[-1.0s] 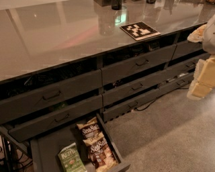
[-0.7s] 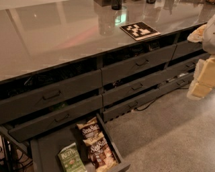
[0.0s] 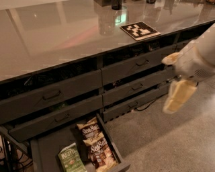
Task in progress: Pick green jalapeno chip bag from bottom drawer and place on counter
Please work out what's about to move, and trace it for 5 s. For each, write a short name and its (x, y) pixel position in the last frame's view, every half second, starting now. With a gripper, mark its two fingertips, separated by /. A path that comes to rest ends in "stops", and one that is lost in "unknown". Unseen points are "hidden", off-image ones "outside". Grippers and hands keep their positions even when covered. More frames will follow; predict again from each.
robot gripper with yellow fingers: (163, 61)/(168, 112) (137, 75)/(143, 122) (116, 90)/(123, 132) (113, 93)/(120, 134) (105, 101)/(114, 139) (90, 119)/(99, 153) (83, 127)/(90, 160) (80, 131)/(84, 163) (78, 134)/(81, 164) (76, 137)/(79, 165) (75, 140)/(77, 167)

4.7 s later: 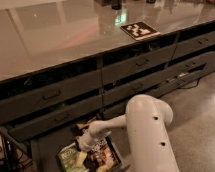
green jalapeno chip bag: (72, 161) (72, 161) (72, 161) (72, 161) (71, 162) (71, 163) (71, 165) (72, 167) (74, 165) (75, 161) (78, 155)
robot gripper with yellow fingers: (76, 137)/(78, 166) (75, 141)/(77, 168) (74, 144)/(75, 170) (74, 148)/(74, 171) (73, 151)/(73, 170) (73, 155)/(72, 169) (73, 158)/(73, 168) (74, 161)/(74, 167) (74, 158)/(74, 163) (74, 153)/(74, 158) (77, 146)/(77, 151)

